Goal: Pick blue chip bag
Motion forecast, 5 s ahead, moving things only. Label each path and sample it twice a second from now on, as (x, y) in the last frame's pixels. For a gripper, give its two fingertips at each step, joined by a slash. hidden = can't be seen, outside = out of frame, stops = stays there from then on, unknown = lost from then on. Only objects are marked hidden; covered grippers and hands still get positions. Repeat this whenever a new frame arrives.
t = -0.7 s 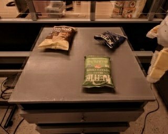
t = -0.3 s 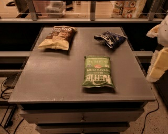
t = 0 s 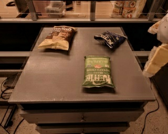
blue chip bag: (111, 40) (111, 40) (111, 40) (111, 40) (111, 40) (111, 40) (111, 40) (111, 40) (109, 39) (110, 38) (119, 26)
robot gripper: (146, 75)/(149, 31) (141, 68)/(149, 26) (134, 63)/(146, 26) (118, 53)/(133, 25) (105, 47)/(123, 25) (98, 43)/(116, 26) (97, 43)/(114, 28) (97, 45)/(114, 31) (102, 43)/(113, 34) (108, 38)/(112, 34) (118, 24)/(121, 22)

